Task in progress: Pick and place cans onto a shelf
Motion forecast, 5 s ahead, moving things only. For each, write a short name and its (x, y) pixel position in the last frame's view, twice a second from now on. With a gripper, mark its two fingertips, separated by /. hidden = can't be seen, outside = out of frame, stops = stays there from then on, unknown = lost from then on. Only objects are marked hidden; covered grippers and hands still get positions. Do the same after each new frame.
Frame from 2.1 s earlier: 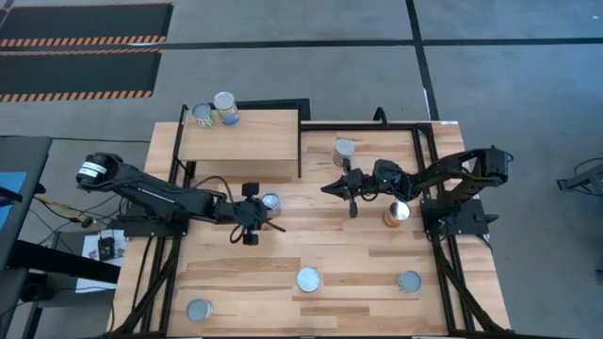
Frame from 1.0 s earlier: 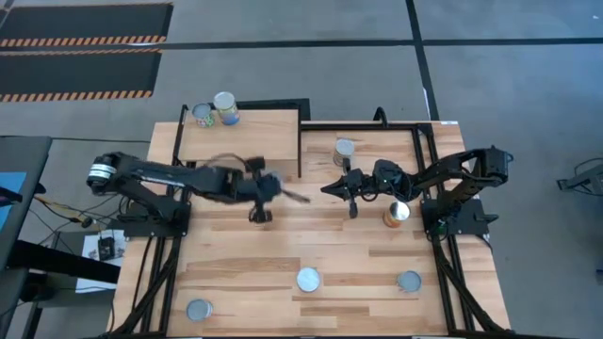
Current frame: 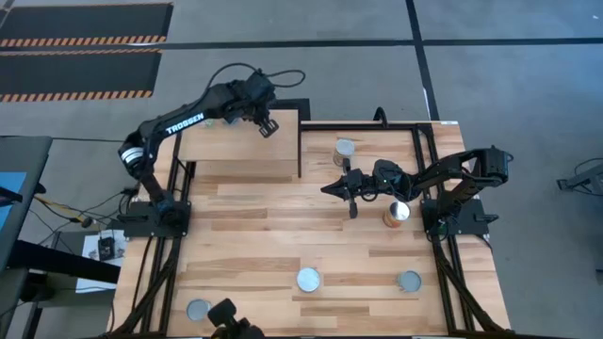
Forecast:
robot's left gripper: (263, 111)/(263, 112) (260, 111)/(261, 112) (261, 112)/(262, 113) (260, 112)/(263, 116) (271, 112)/(274, 118) (286, 163)/(286, 164) (271, 201)/(271, 201) (263, 206)/(263, 206) stops
robot's right gripper: (321, 190)/(321, 189) (321, 190)/(321, 189) (321, 190)/(321, 189) (321, 190)/(321, 189) (321, 190)/(321, 189) (321, 186)/(321, 185) (327, 191)/(327, 191) (350, 204)/(351, 202) (383, 214)/(387, 206) (396, 218)/(402, 210) (398, 216)/(403, 208)

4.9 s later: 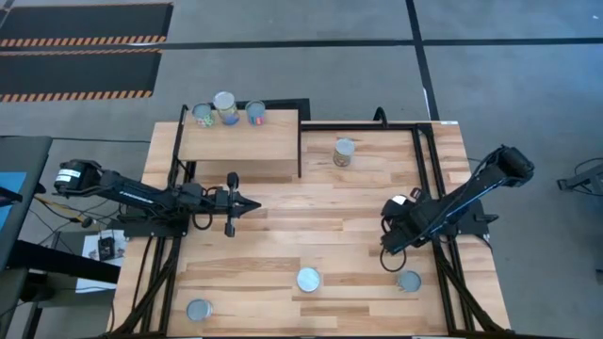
tall orange can: (396, 209) (396, 204) hidden hidden hidden hidden (296, 201) (297, 197) (297, 194) stops
robot's right gripper: (398, 218)/(403, 209) (399, 210)/(400, 207) (355, 218)/(355, 218) (315, 214)/(315, 213) (298, 209)/(298, 206) (301, 212)/(299, 202) (299, 212)/(298, 205) (298, 207)/(297, 201) (300, 206)/(298, 195) (299, 202)/(298, 197) (299, 198)/(298, 194)

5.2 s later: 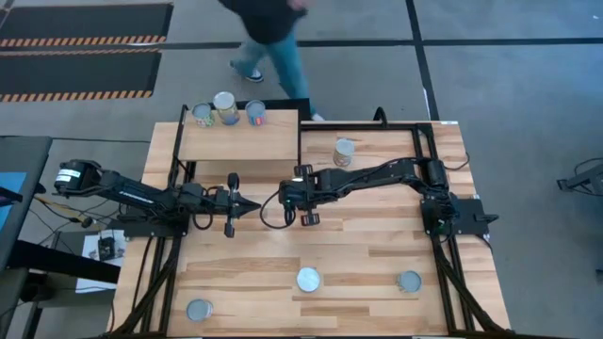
tall orange can: (299, 190) hidden hidden (275, 126) (282, 115) (286, 113) (286, 116) (285, 114) (284, 108) hidden (284, 108)
robot's right gripper: (299, 200)/(298, 192) (298, 201)/(298, 197) (287, 186)/(287, 186) (280, 122)/(280, 122) (287, 120)/(288, 119) (287, 117)/(288, 115) (288, 115)/(289, 111) (287, 126)/(287, 125) (282, 122)/(283, 121) (285, 133)/(285, 133) (261, 152)/(261, 152)

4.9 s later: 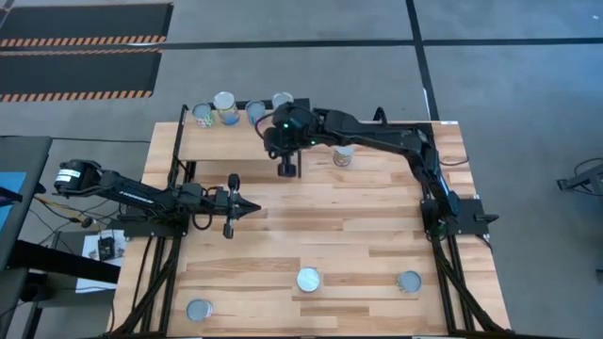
robot's left gripper: (261, 207)/(261, 207) (261, 207)/(261, 207) (261, 208)/(261, 208) (264, 208)/(264, 208) (265, 217)/(265, 217) (243, 263)/(243, 263) (214, 297)/(211, 304) (199, 313)/(196, 323) (202, 303)/(201, 309) (221, 268)/(221, 269) (243, 188)/(243, 188)
robot's right gripper: (266, 150)/(266, 150) (243, 158)/(243, 158) (261, 171)/(261, 171) (313, 189)/(313, 189) (332, 190)/(333, 189) (333, 199)/(333, 198) stops

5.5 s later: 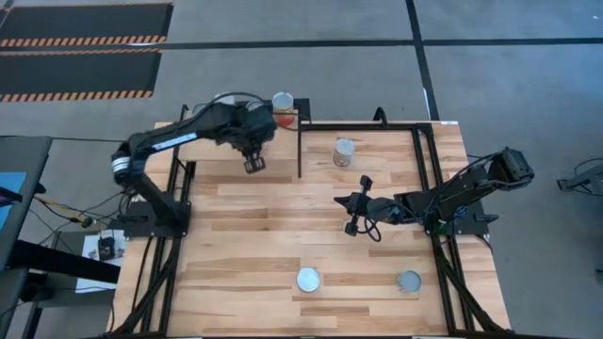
beige can with silver lid: (344, 153) (344, 153) (344, 153) (344, 153) (344, 153) (344, 153) (344, 153) hidden hidden hidden (275, 212)
robot's left gripper: (255, 146)/(255, 146) (253, 137)/(253, 137) (256, 134)/(257, 136) (258, 130)/(259, 132) (264, 137)/(264, 137) (267, 189)/(267, 189) (265, 198)/(265, 198) stops
robot's right gripper: (334, 200)/(334, 199) (334, 200)/(334, 199) (334, 200)/(334, 199) (334, 200)/(334, 199) (336, 199)/(336, 198) (342, 180)/(347, 171) (344, 162)/(347, 151) (343, 155)/(343, 153) (330, 186)/(330, 186) (286, 215)/(286, 215) (273, 219)/(272, 217)

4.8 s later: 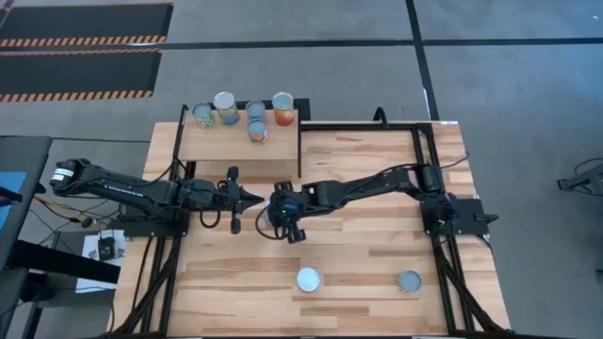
beige can with silver lid: (275, 211) (274, 213) (274, 213) (275, 212) (275, 210) (268, 205) (237, 163) (227, 132) (226, 127) stops
robot's left gripper: (264, 200)/(264, 200) (264, 204)/(264, 204) (268, 219)/(268, 219) (273, 216)/(273, 222) (276, 212)/(277, 219) (271, 213)/(271, 213) (239, 165)/(239, 165) (230, 131)/(230, 131) (234, 125)/(234, 125) (231, 122)/(232, 122) (229, 120)/(232, 122)
robot's right gripper: (275, 218)/(275, 217) (276, 222)/(275, 213) (299, 211)/(299, 210) (315, 192)/(315, 192) stops

